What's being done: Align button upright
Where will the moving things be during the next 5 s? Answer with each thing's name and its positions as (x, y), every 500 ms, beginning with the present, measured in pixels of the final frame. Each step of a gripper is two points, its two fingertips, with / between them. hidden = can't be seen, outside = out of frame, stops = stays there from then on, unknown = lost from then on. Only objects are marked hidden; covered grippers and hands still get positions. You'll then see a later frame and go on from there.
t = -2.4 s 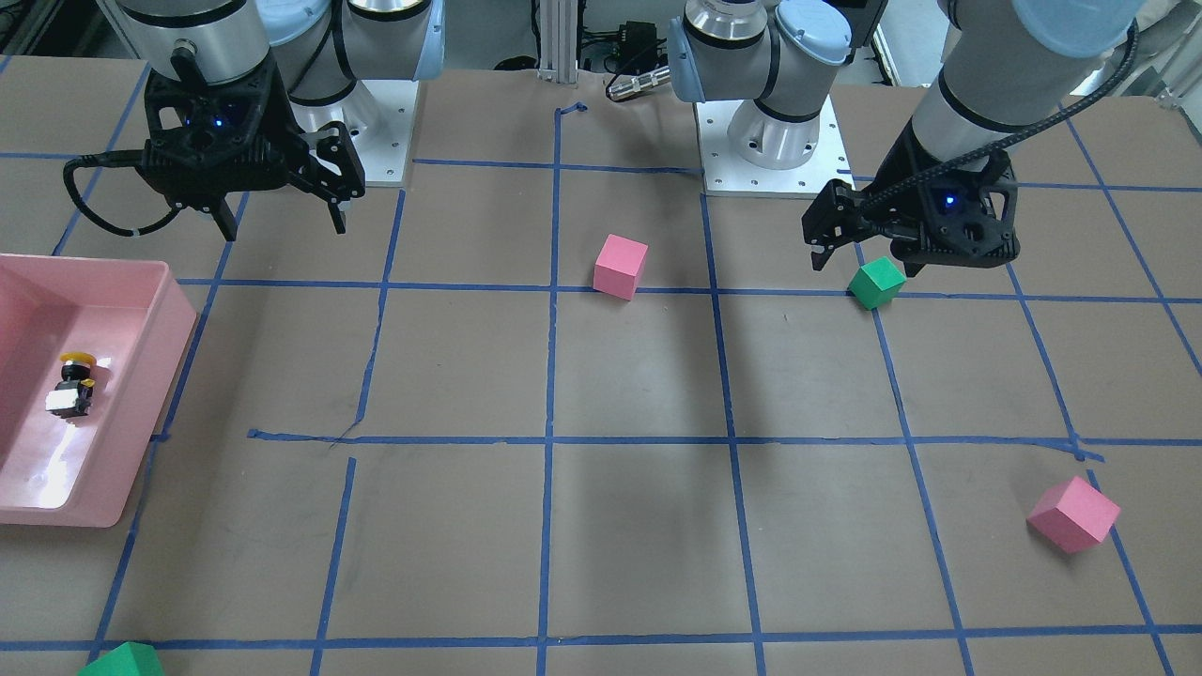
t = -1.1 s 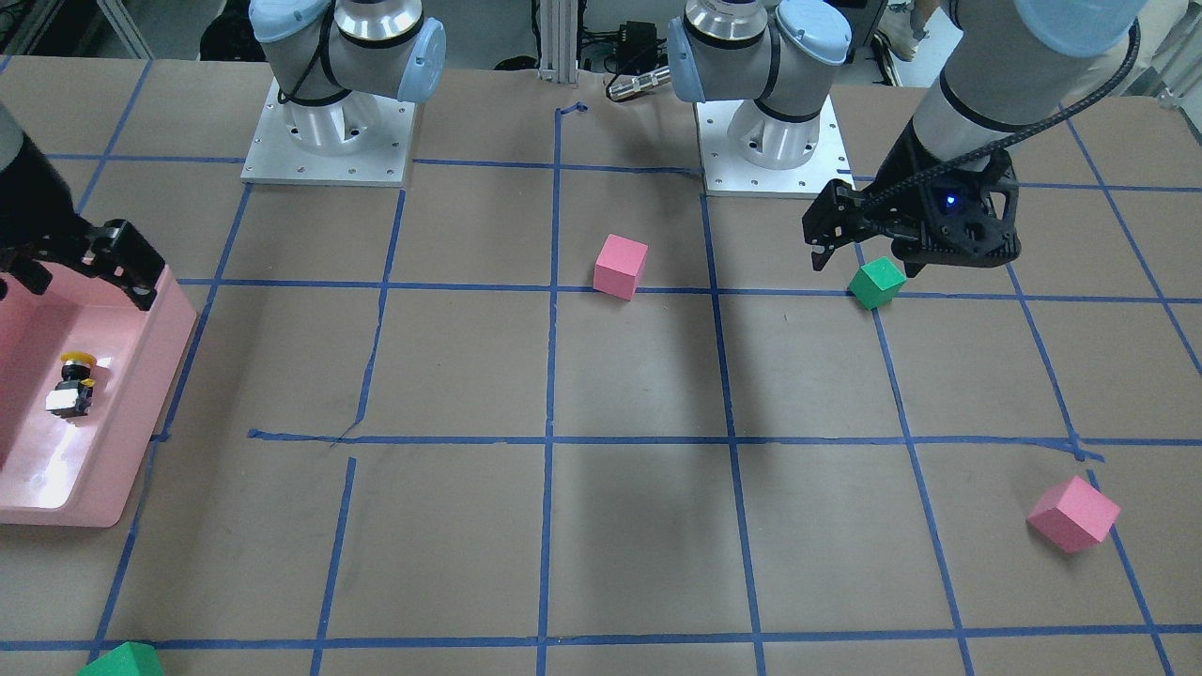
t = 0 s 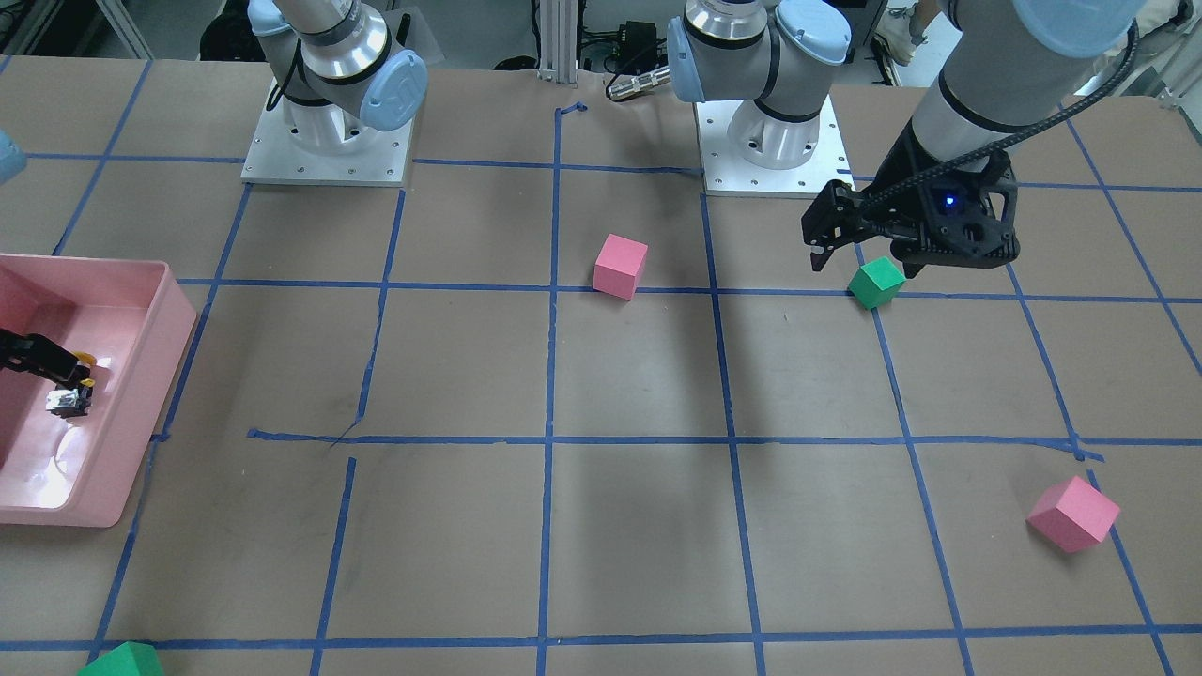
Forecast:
yellow-capped push button: (71, 387) (71, 387) (71, 387) (71, 387) (71, 387) (59, 378) (35, 362) (131, 371) (317, 398) (504, 426) hidden
robot's right gripper: (91, 388)/(24, 377) (98, 399)/(34, 388) (112, 399)/(48, 389) (115, 398)/(52, 388) (115, 400)/(57, 392) (105, 399)/(67, 395) (70, 381)/(39, 379) (69, 384)/(31, 387) (304, 404)/(267, 408) (542, 419)/(510, 420) (592, 425)/(562, 425)

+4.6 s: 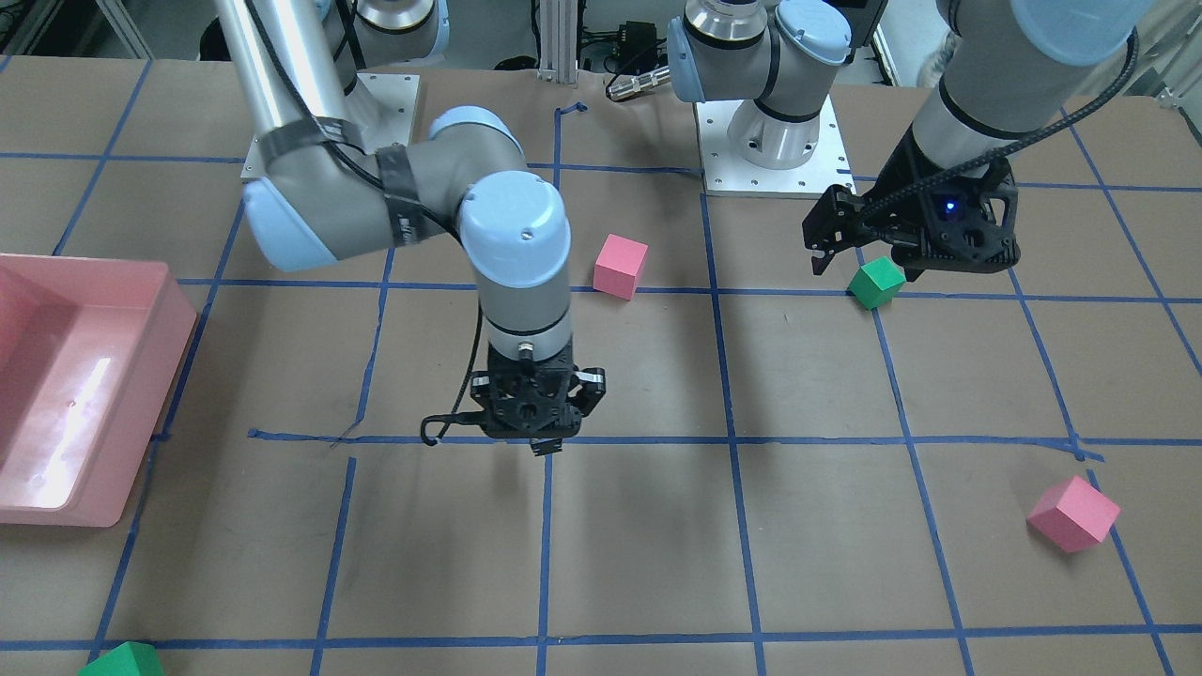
yellow-capped push button: (545, 432) hidden hidden hidden hidden (569, 424) stops
robot's left gripper: (905, 267)/(819, 266) (905, 267)/(819, 266) (906, 267)/(820, 266) (906, 266)/(820, 265) (904, 266)/(819, 265) (904, 266)/(818, 265) (900, 269)/(815, 267) (903, 272)/(817, 271) (892, 308)/(811, 308) (842, 343)/(763, 339) (751, 378)/(676, 375)
robot's right gripper: (565, 421)/(534, 422) (592, 425)/(563, 425) (588, 421)/(560, 420) (586, 418)/(558, 418) (600, 417)/(550, 417) (584, 415)/(509, 417) (376, 326)/(282, 329) (289, 244)/(185, 249) (296, 236)/(193, 243) (302, 237)/(201, 245) (303, 238)/(203, 246)

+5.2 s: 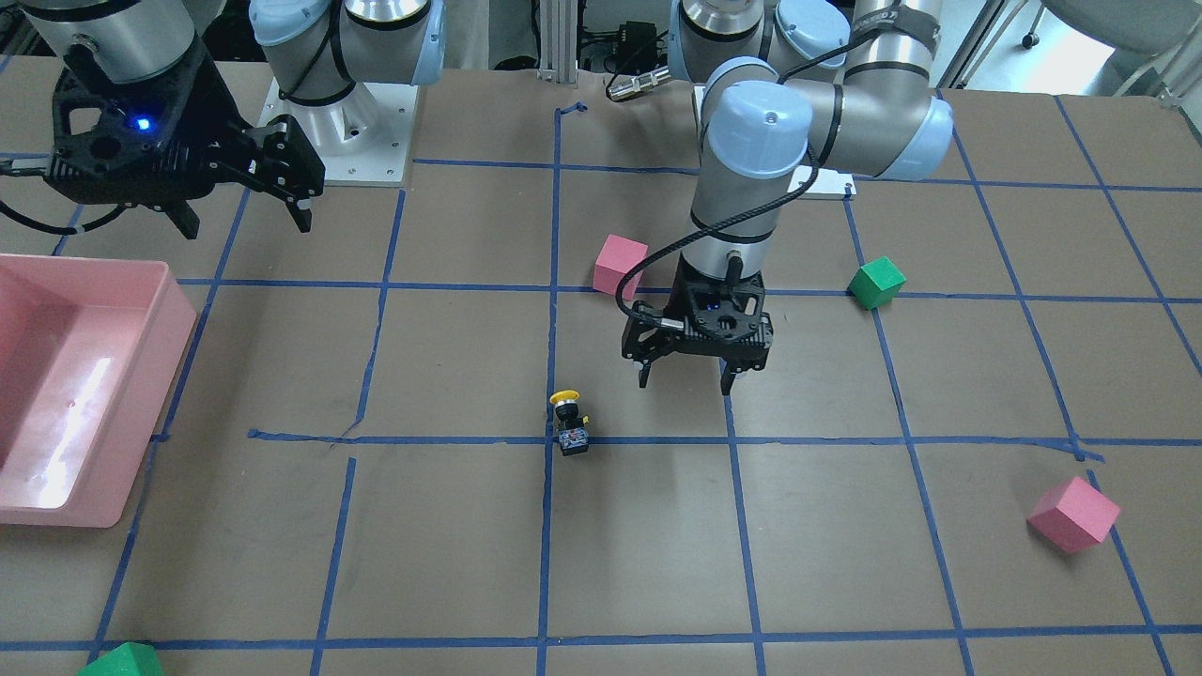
yellow-capped push button: (569, 424) (569, 424) (569, 424) (566, 427) (560, 431) (554, 435) (555, 417) (555, 398) (539, 381) (544, 377) (548, 372)
robot's left gripper: (717, 383)/(643, 380) (647, 382)/(577, 385) (614, 387)/(549, 395) (607, 397)/(549, 406) (585, 410)/(560, 414) (572, 416)/(548, 422) (578, 399)/(565, 416) (552, 367)/(544, 388) (548, 356)/(542, 378) (552, 348)/(547, 370) (556, 346)/(550, 370)

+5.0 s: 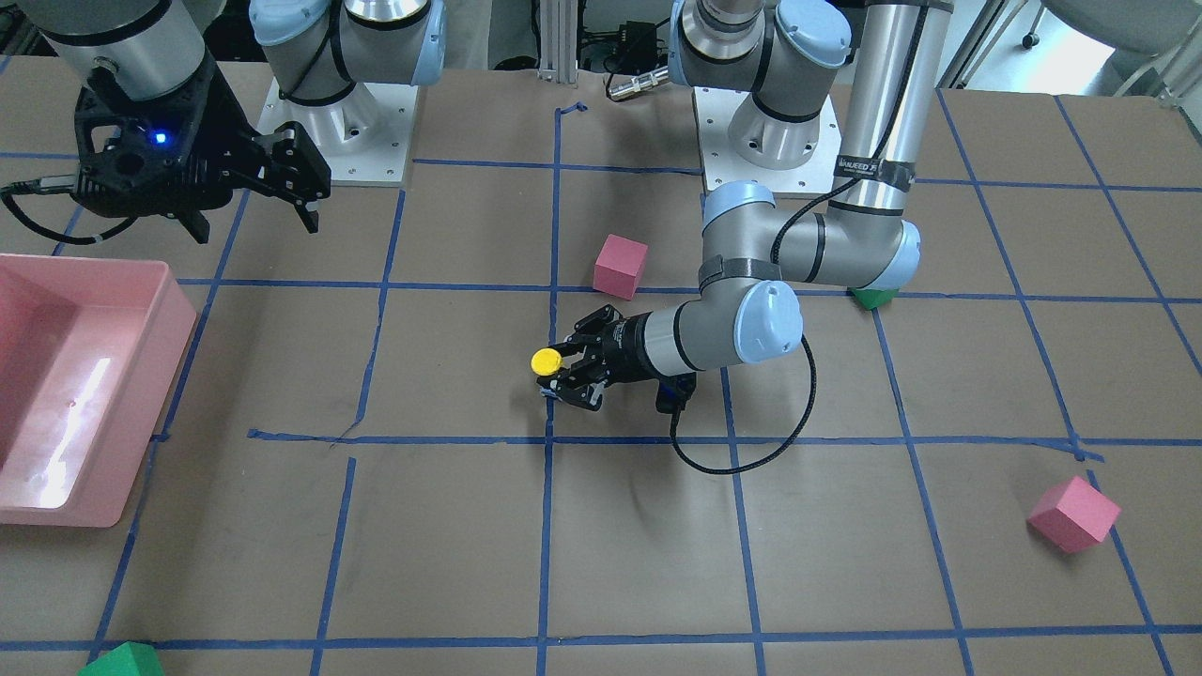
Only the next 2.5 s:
robot's left gripper: (556, 345)/(550, 371) (574, 334)/(561, 394) (645, 368)/(624, 427) (755, 366)/(708, 413) (799, 357)/(728, 381) (837, 301)/(753, 310)

